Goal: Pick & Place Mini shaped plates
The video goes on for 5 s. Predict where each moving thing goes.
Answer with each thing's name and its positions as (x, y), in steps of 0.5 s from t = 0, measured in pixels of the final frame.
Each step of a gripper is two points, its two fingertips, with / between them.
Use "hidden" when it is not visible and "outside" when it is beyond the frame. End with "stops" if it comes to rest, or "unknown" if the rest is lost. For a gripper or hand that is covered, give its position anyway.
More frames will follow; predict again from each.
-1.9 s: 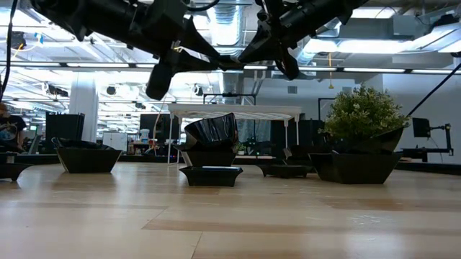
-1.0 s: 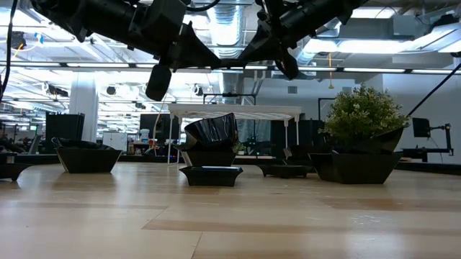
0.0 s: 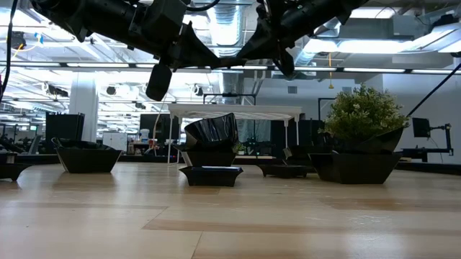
small black square plate: (231, 62) (229, 59) (228, 57) (226, 53) (226, 53) (226, 57) (219, 54) (202, 50) (192, 77) (190, 94) (189, 96)
robot's left gripper: (219, 68)/(219, 68) (219, 68)/(219, 68) (219, 67)/(219, 67) (219, 66)/(219, 67) (219, 66)/(219, 67) (219, 66)/(219, 67) (217, 68)/(217, 69) (194, 42)/(194, 42) (191, 83)/(191, 83) (191, 98)/(191, 98) (190, 99)/(190, 99)
robot's right gripper: (237, 57)/(237, 58) (236, 55)/(236, 56) (232, 47)/(232, 47) (230, 41)/(230, 41) (230, 41)/(230, 41) (230, 41)/(231, 42) (234, 25)/(235, 32) (260, 12)/(262, 19) (254, 39)/(256, 44) (255, 42)/(257, 47) (256, 44)/(258, 48)

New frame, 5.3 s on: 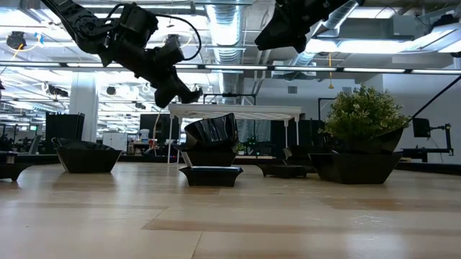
robot's left gripper: (189, 99)/(189, 100) (189, 99)/(189, 100) (186, 99)/(187, 100) (188, 99)/(188, 101) (183, 100)/(184, 102) (184, 98)/(184, 100) (188, 107)/(189, 108) (189, 102)/(189, 104) (186, 102)/(187, 104) (186, 98)/(186, 100) (177, 75)/(178, 77)
robot's right gripper: (256, 44)/(258, 48) (256, 44)/(258, 48) (256, 44)/(258, 48) (259, 48)/(261, 52) (258, 47)/(261, 52) (259, 48)/(261, 52) (259, 49)/(261, 53) (259, 49)/(262, 53) (259, 49)/(262, 53) (259, 49)/(262, 53) (264, 51)/(266, 55)

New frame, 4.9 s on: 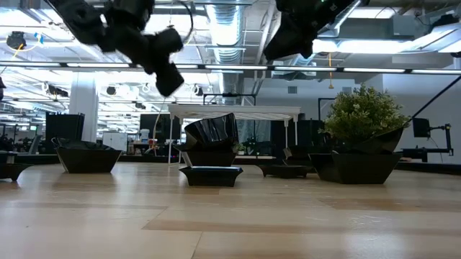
robot's left gripper: (177, 82)/(178, 84) (149, 65)/(148, 65) (114, 58)/(111, 55) (158, 65)/(157, 63) (161, 62)/(161, 60) stops
robot's right gripper: (265, 54)/(266, 58) (274, 49)/(273, 53) (312, 33)/(306, 41) (294, 82)/(291, 88) (280, 127)/(274, 129) (271, 157)/(266, 156) (273, 157)/(268, 157) (273, 161)/(267, 160) (271, 160)/(264, 159) (270, 160)/(263, 159) (275, 168)/(266, 167)

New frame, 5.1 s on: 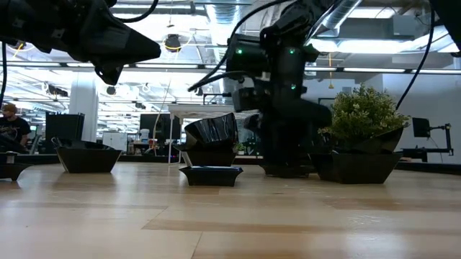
robot's right gripper: (278, 174)/(268, 172) (276, 174)/(269, 173) (271, 160)/(266, 160) (271, 160)/(266, 160) (277, 161)/(268, 160) (273, 160)/(264, 160) (278, 163)/(269, 162) (280, 168)/(271, 167) (278, 168)/(269, 168) (275, 168)/(270, 168) (273, 168)/(272, 168)

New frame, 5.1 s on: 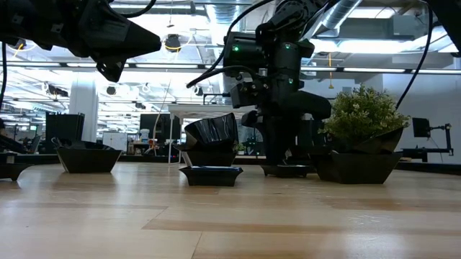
small black square plate: (285, 171) (285, 171) (277, 162) (272, 148) (272, 133) (265, 109) (230, 79) (215, 90) (222, 80) (230, 70) (222, 72)
robot's left gripper: (161, 53)/(160, 50) (161, 53)/(160, 50) (161, 53)/(160, 50) (161, 53)/(160, 50) (161, 53)/(160, 50) (161, 53)/(160, 50) (169, 66)/(170, 64) (185, 70)/(185, 69) (189, 51)/(191, 52) (194, 44)/(196, 51) (195, 47)/(195, 54)
robot's right gripper: (273, 168)/(272, 168) (273, 167)/(272, 167) (268, 154)/(268, 154) (261, 132)/(261, 132) (266, 122)/(266, 122) (260, 98)/(260, 98) (233, 71)/(233, 71) (220, 84)/(220, 84) (231, 67)/(231, 67) (244, 63)/(244, 63) (235, 88)/(235, 88)

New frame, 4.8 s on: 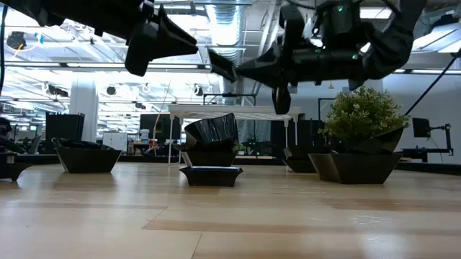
small black square plate: (223, 66) (222, 82) (219, 83) stops
robot's left gripper: (196, 48)/(197, 56) (186, 65)/(182, 75) (193, 64)/(189, 75) (201, 68)/(197, 79) (202, 66)/(197, 78) (203, 64)/(198, 77) (206, 66)/(201, 78) (207, 64)/(201, 76) (208, 66)/(203, 74) (206, 71)/(206, 71) (214, 40)/(213, 45)
robot's right gripper: (235, 73)/(235, 73) (235, 93)/(235, 93) (235, 92)/(235, 92) (231, 87)/(231, 87) stops

